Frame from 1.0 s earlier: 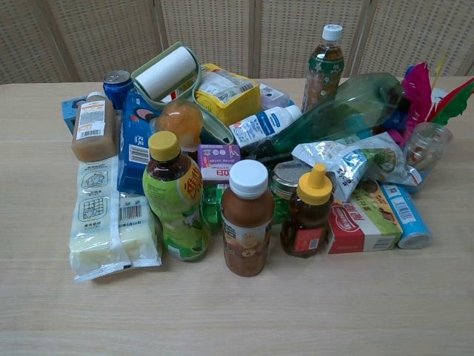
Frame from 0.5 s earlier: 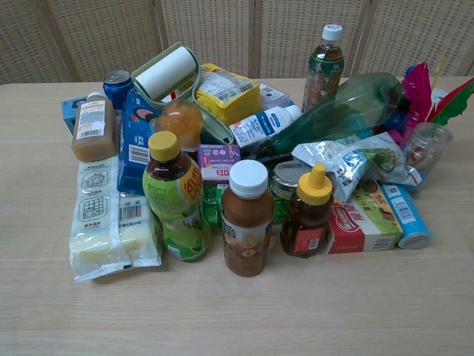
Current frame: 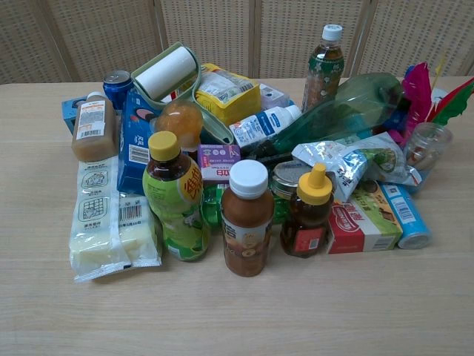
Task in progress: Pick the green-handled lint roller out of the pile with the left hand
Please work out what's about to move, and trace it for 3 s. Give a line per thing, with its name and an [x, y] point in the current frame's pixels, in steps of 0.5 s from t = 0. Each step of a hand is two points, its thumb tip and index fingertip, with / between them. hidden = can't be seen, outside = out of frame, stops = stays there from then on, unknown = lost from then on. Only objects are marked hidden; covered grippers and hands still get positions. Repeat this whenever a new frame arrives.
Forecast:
green-handled lint roller: [179, 88] [179, 88] [179, 88] [183, 89] [184, 75] [121, 19] hidden
orange jelly cup: [179, 125] [179, 125] [179, 125] [180, 126] [192, 133] [212, 136] [216, 136]
left robot hand: outside [79, 76]/[87, 22] [136, 78]/[134, 35] [170, 76]/[162, 46] [171, 50]/[168, 35] outside outside

